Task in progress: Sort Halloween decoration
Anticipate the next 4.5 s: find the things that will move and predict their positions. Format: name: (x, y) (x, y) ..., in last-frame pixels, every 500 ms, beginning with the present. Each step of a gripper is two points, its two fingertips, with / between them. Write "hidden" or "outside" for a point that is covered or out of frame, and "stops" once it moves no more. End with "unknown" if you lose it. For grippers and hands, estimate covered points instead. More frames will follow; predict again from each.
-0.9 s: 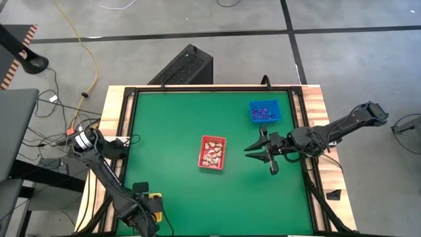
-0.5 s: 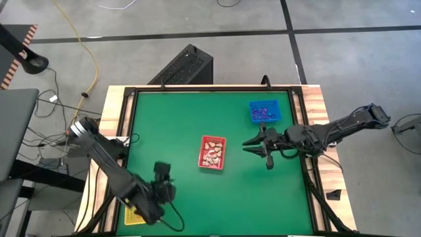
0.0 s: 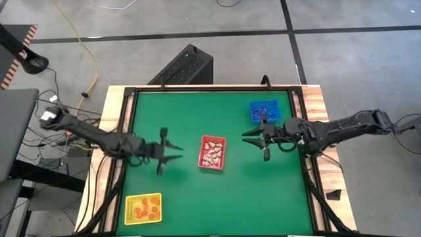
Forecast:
robot's left gripper: (184, 152)/(184, 157) (171, 134)/(172, 137) (166, 134)/(166, 137) stops
robot's right gripper: (242, 140)/(242, 135) (248, 126)/(249, 122) (254, 131)/(254, 127) (253, 131)/(254, 128) (255, 138)/(257, 134) stops

